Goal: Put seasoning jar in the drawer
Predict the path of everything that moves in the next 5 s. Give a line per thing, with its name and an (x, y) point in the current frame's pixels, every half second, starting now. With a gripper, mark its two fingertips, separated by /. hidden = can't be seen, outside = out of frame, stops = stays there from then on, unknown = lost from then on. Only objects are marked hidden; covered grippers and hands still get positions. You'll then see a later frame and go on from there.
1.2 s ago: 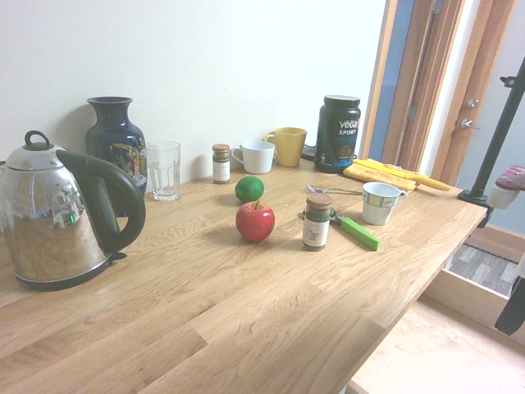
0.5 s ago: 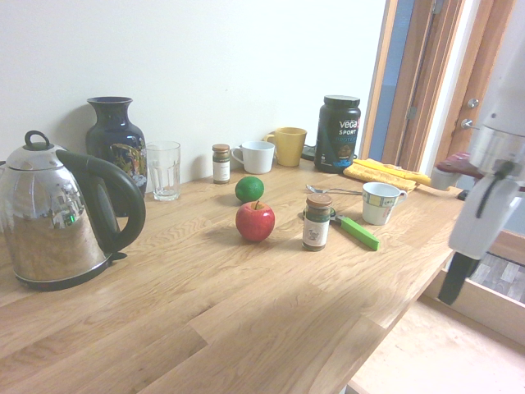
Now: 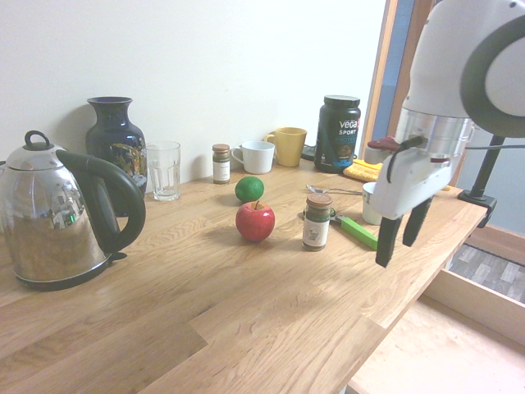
glass seasoning jar with copper lid: (317, 222) (317, 222) (317, 222) (317, 222) (317, 223) (316, 221) (324, 211) (347, 195) (387, 208) (451, 247) (491, 283)
robot gripper: (381, 264)/(408, 245) (331, 244)/(359, 227) (307, 242)/(336, 227) (301, 246)/(330, 230) (304, 247)/(328, 234) (307, 244)/(324, 233) (313, 234)/(330, 224) (336, 219)/(353, 210) (375, 234)/(390, 224) (437, 274)/(451, 261) outside

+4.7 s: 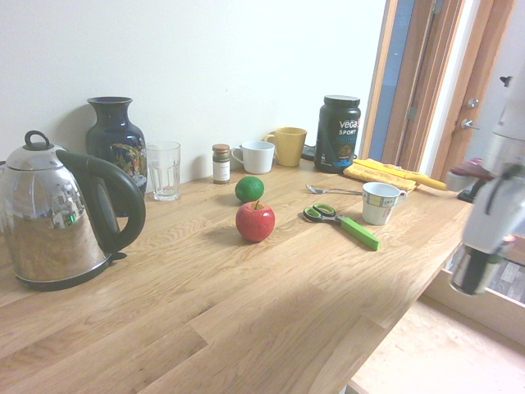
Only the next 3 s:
glass seasoning jar with copper lid: (481, 264) (498, 295) (516, 325) (508, 370) (492, 375) (457, 361) (460, 364)
robot gripper: (466, 292)/(478, 277) outside outside (500, 392)/(509, 380) (483, 392)/(493, 382) (452, 379)/(460, 364) (452, 385)/(464, 363)

